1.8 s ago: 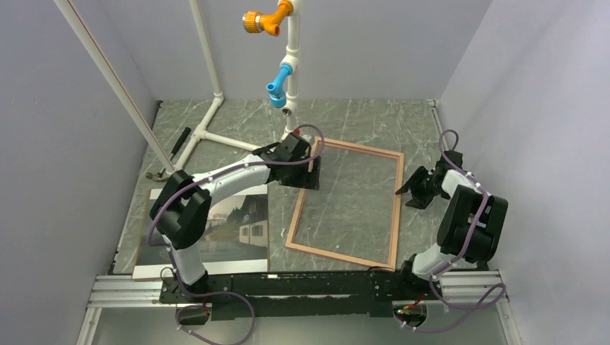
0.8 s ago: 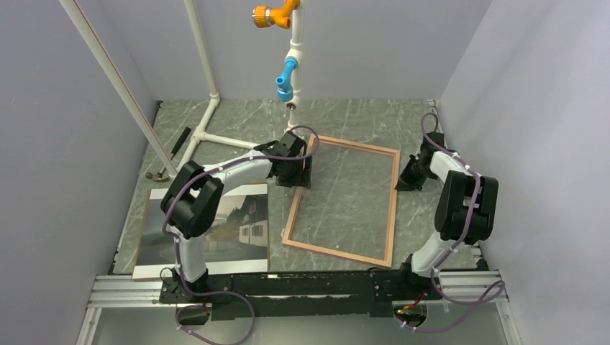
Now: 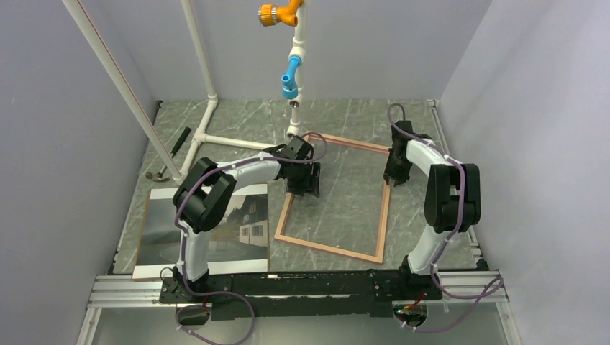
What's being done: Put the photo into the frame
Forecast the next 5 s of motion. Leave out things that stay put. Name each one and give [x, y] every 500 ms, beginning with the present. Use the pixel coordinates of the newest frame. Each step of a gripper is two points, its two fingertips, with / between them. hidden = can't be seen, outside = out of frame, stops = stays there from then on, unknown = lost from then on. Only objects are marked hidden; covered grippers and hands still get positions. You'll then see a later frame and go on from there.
robot's left gripper: [304, 195]/[319, 196] [298, 189]/[316, 191] [274, 191]/[293, 192] [289, 197]/[296, 198] [288, 199]/[292, 199] [292, 209]/[296, 209] [294, 212]/[298, 212] [290, 211]/[309, 211] [303, 195]/[321, 197] [296, 199]/[319, 203] [302, 201]/[324, 205]
robot's right gripper: [387, 184]/[393, 186] [388, 185]/[393, 185] [387, 187]/[392, 187] [387, 184]/[396, 186] [385, 183]/[401, 193] [374, 178]/[391, 190] [383, 177]/[391, 181] [387, 178]/[388, 178] [392, 177]/[400, 182] [379, 183]/[398, 196] [373, 182]/[389, 196]

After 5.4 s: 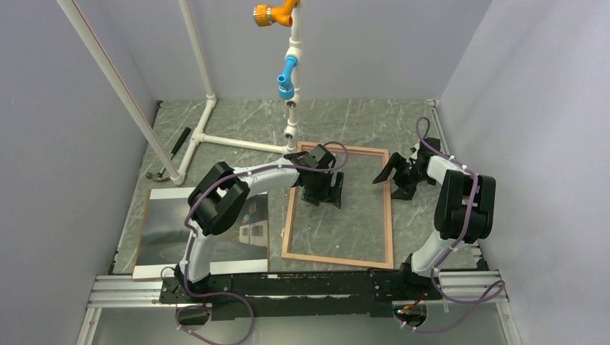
robot's left gripper: [319, 205]/[340, 207] [308, 183]/[332, 186] [298, 180]/[322, 184] [300, 182]/[324, 186] [313, 187]/[336, 189] [295, 185]/[319, 190] [302, 190]/[324, 194] [323, 198]/[343, 200] [294, 178]/[318, 181] [293, 174]/[316, 182] [293, 178]/[316, 186]
robot's right gripper: [374, 182]/[389, 196] [376, 178]/[396, 192] [376, 182]/[395, 197] [374, 183]/[393, 198] [374, 184]/[393, 198] [374, 185]/[393, 198] [371, 189]/[386, 198] [371, 186]/[392, 198] [376, 190]/[394, 201] [375, 192]/[391, 200] [381, 195]/[385, 198]

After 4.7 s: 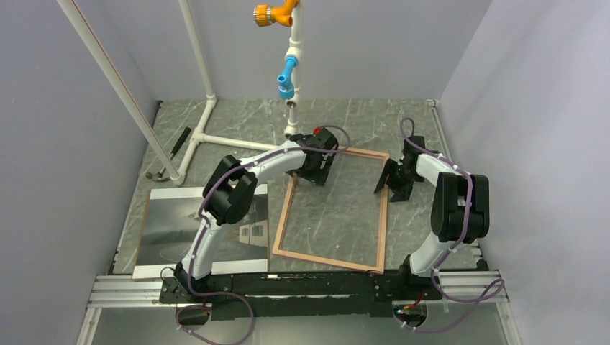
wooden picture frame: [336, 203] [336, 203] [338, 202] [339, 199] [340, 198] [341, 197] [346, 197] stops
robot's left gripper: [293, 176]/[316, 184] [294, 178]/[317, 186] [297, 179]/[320, 185] [298, 194]/[322, 198] [284, 196]/[307, 197] [286, 199]/[308, 200] [300, 207]/[322, 208] [265, 202]/[289, 200] [222, 213]/[245, 204] [222, 216]/[229, 212] [237, 212]/[238, 211]
robot's right gripper: [376, 192]/[390, 200] [384, 196]/[385, 197] [386, 195]/[388, 196] [387, 185]/[398, 190] [388, 179]/[398, 183] [391, 179]/[392, 180] [391, 168]/[404, 170] [378, 160]/[404, 166] [294, 177]/[317, 181] [261, 204]/[279, 209] [256, 201]/[267, 206]

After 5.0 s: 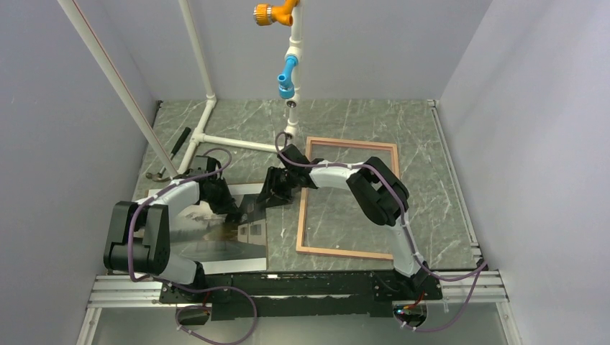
robot's left gripper: [237, 211]/[238, 211] [239, 210]/[243, 208] [226, 204]/[240, 198] [235, 212]/[235, 212] [242, 206]/[242, 206] [240, 205]/[252, 201] [242, 205]/[242, 205] stops
robot's right gripper: [257, 202]/[265, 206] [263, 204]/[264, 204] [276, 203]/[276, 203] [263, 190]/[271, 194] [262, 189]/[263, 189] [267, 191]/[267, 191] [266, 184]/[273, 189] [257, 180]/[263, 187] [259, 185]/[262, 189] [258, 189]/[259, 191] [254, 191]/[257, 194]

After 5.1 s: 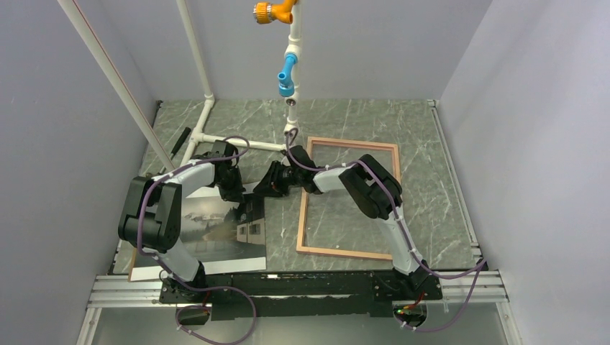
photo print with white back: [201, 229] [232, 219] [357, 158] [418, 171] [369, 199] [341, 219] [340, 218] [337, 209] [333, 200] [339, 197] [346, 194]
robot's left gripper: [244, 201]/[244, 201] [238, 190]/[255, 185] [246, 183]/[267, 179] [254, 184]/[275, 181] [255, 190]/[276, 185] [269, 202]/[286, 196] [292, 218]/[296, 217] [297, 205]/[297, 205] [289, 188]/[289, 188] [298, 187]/[298, 187] [296, 185]/[296, 185]
robot's right gripper: [254, 191]/[257, 194] [274, 190]/[274, 190] [405, 110]/[405, 110] [405, 111]/[405, 111] [319, 192]/[320, 192] [298, 216]/[321, 202] [329, 192]/[352, 189] [335, 186]/[357, 186] [336, 185]/[359, 186] [345, 181]/[368, 186] [351, 179]/[374, 186]

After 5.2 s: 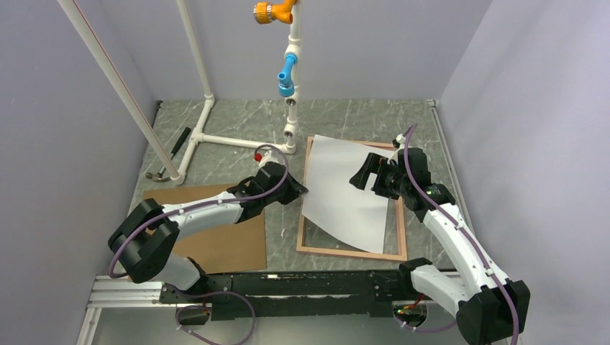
brown backing board: [201, 229] [201, 229] [201, 229] [201, 229] [201, 229] [201, 229] [201, 229] [192, 230] [180, 231] [175, 231] [173, 230]
robot's left gripper: [306, 189]/[306, 189] [319, 196]/[319, 196] [312, 208]/[326, 202] [295, 199]/[321, 196] [225, 209]/[249, 199] [219, 214]/[233, 205] [239, 204]/[255, 195] [204, 186]/[227, 173] [200, 175]/[225, 164] stops
robot's right gripper: [352, 180]/[375, 187] [353, 180]/[376, 187] [353, 181]/[376, 189] [350, 185]/[373, 192] [289, 194]/[312, 193] [257, 205]/[280, 206] [258, 197]/[276, 205] [241, 200]/[258, 209] [225, 211]/[243, 221] [224, 210]/[238, 220] [221, 210]/[231, 217]

